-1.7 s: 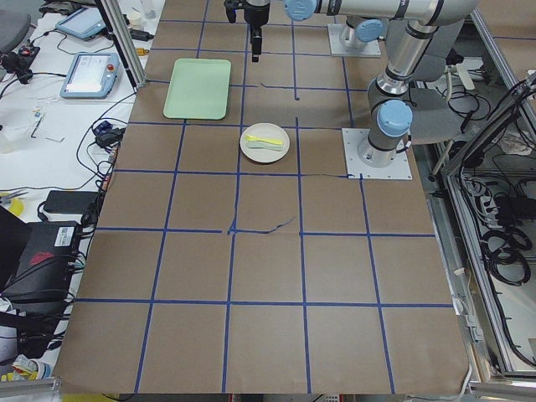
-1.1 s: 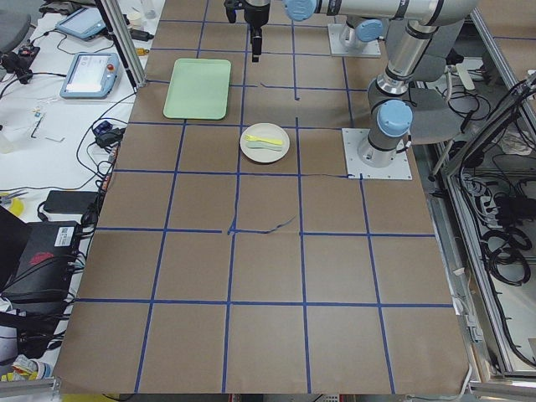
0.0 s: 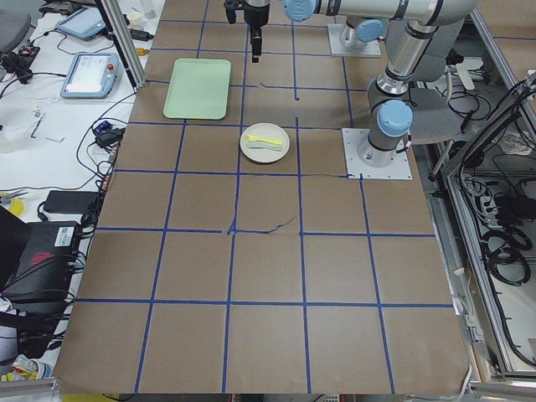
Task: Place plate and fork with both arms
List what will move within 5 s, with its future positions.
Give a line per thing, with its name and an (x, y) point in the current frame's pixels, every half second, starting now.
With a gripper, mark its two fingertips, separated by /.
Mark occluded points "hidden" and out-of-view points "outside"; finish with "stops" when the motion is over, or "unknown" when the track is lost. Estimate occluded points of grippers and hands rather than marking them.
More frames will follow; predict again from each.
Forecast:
round white plate: (265, 142) (265, 142) (265, 142) (265, 142) (265, 142) (265, 142) (265, 142) (256, 135) (235, 118) (215, 100) (203, 90)
robot's left gripper: (255, 63)/(253, 46) (255, 63)/(253, 47) (255, 64)/(253, 47) (255, 102)/(252, 85) (262, 153)/(260, 135) (268, 171)/(266, 155) (267, 169)/(266, 162) (265, 164)/(265, 163) (246, 144)/(246, 143) (220, 118)/(220, 117) (201, 102)/(201, 101)

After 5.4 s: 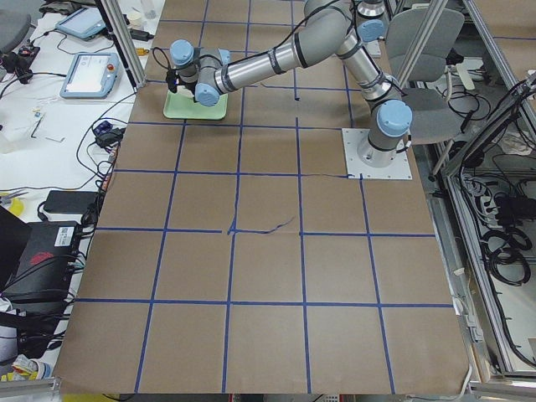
robot's left gripper: (198, 99)/(198, 99) (200, 104)/(200, 98) (206, 100)/(204, 83) (227, 73)/(225, 55) (250, 68)/(250, 51) stops
robot's right gripper: outside outside outside outside outside (218, 21)/(218, 8) (192, 57)/(196, 45) (194, 78)/(197, 68) (203, 87)/(204, 77) (204, 88)/(205, 80) (204, 88)/(205, 83)

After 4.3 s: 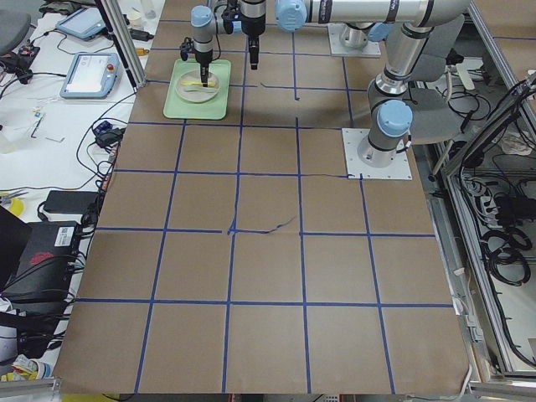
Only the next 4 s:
yellow plastic fork: (198, 83) (198, 83) (198, 82) (199, 79) (201, 74) (202, 69) stops
robot's right gripper: (204, 88)/(205, 79) (204, 89)/(205, 82) (205, 87)/(205, 84) (201, 79)/(202, 76) (202, 68)/(203, 65) (209, 70)/(209, 67) (220, 41)/(220, 29) (242, 9)/outside (255, 4)/outside

